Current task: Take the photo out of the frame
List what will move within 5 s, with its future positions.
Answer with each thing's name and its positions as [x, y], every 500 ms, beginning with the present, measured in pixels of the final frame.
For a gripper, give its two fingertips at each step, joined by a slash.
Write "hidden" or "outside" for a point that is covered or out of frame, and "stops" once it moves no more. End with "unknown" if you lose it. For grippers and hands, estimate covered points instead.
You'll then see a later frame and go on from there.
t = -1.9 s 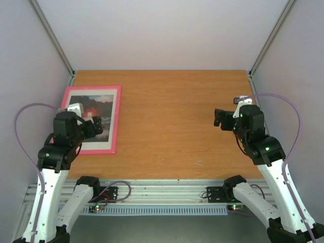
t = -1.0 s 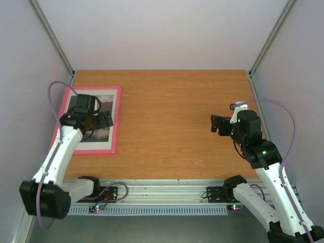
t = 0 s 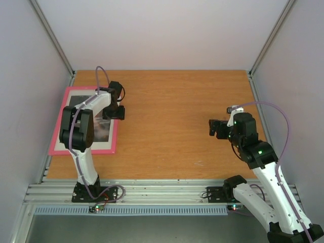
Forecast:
pink picture frame: [88, 118] [88, 118] [90, 118] [106, 116] [130, 117] [141, 118] [142, 118] [142, 118] [142, 118] [148, 117] [151, 116]
robot's left gripper: [112, 119]/[123, 119] [115, 120]/[123, 120] [117, 121]/[121, 121] [133, 117]/[136, 117] [160, 120]/[162, 119] [169, 119]/[176, 118] [137, 119]/[148, 117] [105, 128]/[117, 125] [109, 133]/[119, 130] [118, 132]/[125, 131] [130, 131]/[136, 130]
robot's right gripper: [210, 125]/[230, 119] [209, 125]/[229, 118] [209, 125]/[229, 118] [209, 125]/[229, 118] [207, 126]/[227, 119] [203, 127]/[222, 121] [197, 131]/[214, 125] [191, 133]/[208, 127] [189, 134]/[205, 127] [186, 132]/[202, 125] [181, 136]/[196, 126]

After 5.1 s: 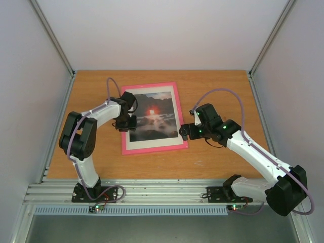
pink picture frame: [151, 116] [150, 116] [151, 116] [154, 117] [155, 117] [155, 116] [154, 115] [154, 112] [154, 109] [150, 106] [144, 101]
robot's left gripper: [129, 131]/[135, 130] [117, 126]/[126, 126] [121, 128]/[126, 127] [126, 128]/[129, 128] [127, 127]/[130, 127] [126, 126]/[129, 125] [126, 125]/[129, 124] [125, 123]/[125, 123] [111, 116]/[117, 112] [95, 114]/[109, 106] [84, 114]/[101, 104]
robot's right gripper: [181, 136]/[195, 126] [179, 138]/[193, 127] [174, 141]/[186, 128] [161, 157]/[166, 137] [158, 161]/[157, 144] [156, 159]/[153, 144] [153, 151]/[152, 142] [152, 145]/[151, 142] [151, 139]/[150, 136] [144, 129]/[144, 125] [142, 114]/[144, 110]

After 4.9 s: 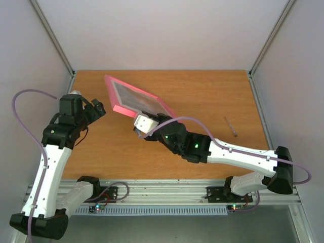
pink picture frame: [142, 103] [150, 93] [154, 99] [159, 106] [157, 111] [155, 116] [153, 121] [153, 121] [153, 121] [153, 121] [159, 128]
robot's left gripper: [86, 114]/[103, 104] [83, 115]/[101, 104] [92, 119]/[108, 108] [108, 133]/[121, 121] [117, 137]/[129, 125] [121, 140]/[131, 127] [121, 144]/[132, 131] [122, 144]/[134, 133] [124, 142]/[137, 132] [129, 137]/[142, 129] [131, 136]/[145, 130]
robot's right gripper: [140, 117]/[141, 113] [158, 98]/[162, 94] [174, 106]/[178, 105] [181, 117]/[184, 117] [176, 122]/[179, 123] [176, 133]/[181, 135] [175, 141]/[185, 144] [182, 125]/[196, 125] [183, 119]/[196, 117] [180, 125]/[192, 123] [182, 145]/[195, 143]

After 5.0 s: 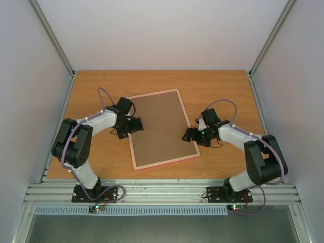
pink picture frame: [159, 127] [164, 134] stops
clear-handled screwdriver: hidden [231, 127] hidden [231, 127] [232, 127] [231, 127] [230, 127] [227, 126] [206, 121] [178, 117] [158, 119]
robot's left gripper: [131, 136]/[145, 130] [134, 139]/[149, 134] [114, 122]/[132, 119] [105, 118]/[125, 119] [102, 117]/[122, 117] [103, 118]/[123, 117] [104, 118]/[124, 117] [109, 119]/[128, 118] [125, 118]/[140, 114] [138, 116]/[148, 110] [148, 115]/[155, 111]
robot's right gripper: [182, 143]/[195, 141] [184, 157]/[198, 155] [191, 136]/[206, 133] [216, 123]/[233, 123] [223, 124]/[237, 126] [222, 127]/[234, 129] [223, 131]/[230, 132] [225, 133]/[228, 133] [210, 127]/[212, 126] [175, 126]/[177, 124] [158, 131]/[159, 129]

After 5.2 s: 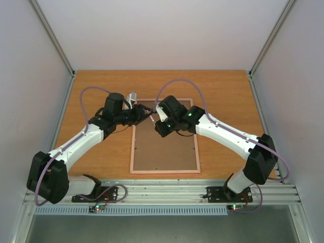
clear-handled screwdriver: [154, 121] [154, 120] [152, 115] [150, 112] [150, 110] [150, 111] [152, 113] [154, 125] [148, 146] [147, 152] [146, 149]
robot's left gripper: [150, 115]/[154, 112] [152, 113]/[153, 113] [149, 112]/[149, 111] [144, 103]/[144, 103] [143, 103]/[143, 103] [143, 104]/[143, 103] [137, 108]/[138, 105] [126, 125]/[134, 121] [126, 140]/[135, 137] [129, 144]/[136, 141] [132, 142]/[135, 141]
robot's right gripper: [156, 130]/[158, 128] [157, 128]/[158, 126] [154, 128]/[160, 120] [152, 121]/[158, 113] [149, 115]/[152, 111] [149, 113]/[150, 111] [152, 116]/[153, 114] [158, 129]/[159, 126] [153, 151]/[153, 148] [151, 155]/[151, 153] [150, 151]/[150, 148]

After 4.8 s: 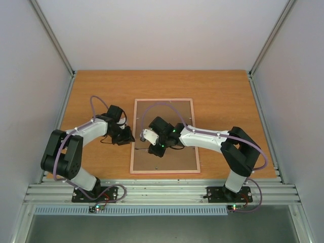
pink picture frame: [165, 134] [165, 134] [165, 134] [165, 134] [165, 134] [165, 134] [165, 134] [165, 136] [166, 140] [166, 143] [166, 143]
clear-handled screwdriver: [146, 149] [145, 148] [145, 148] [146, 149] [147, 150] [156, 139] [161, 128] [161, 127] [160, 126] [157, 125] [152, 124]
robot's left gripper: [132, 142]/[136, 141] [133, 142]/[136, 141] [133, 142]/[136, 141] [134, 142]/[136, 141] [133, 142]/[136, 141] [132, 133]/[139, 131] [131, 125]/[139, 123] [133, 127]/[138, 126] [137, 130]/[138, 130] [137, 135]/[139, 135] [137, 135]/[139, 135]
robot's right gripper: [150, 153]/[150, 150] [150, 150]/[150, 148] [149, 151]/[149, 149] [149, 154]/[149, 152] [150, 154]/[150, 152] [159, 143]/[160, 141] [164, 132]/[165, 130] [164, 131]/[165, 129] [164, 132]/[165, 129] [159, 128]/[160, 126] [153, 128]/[153, 126]

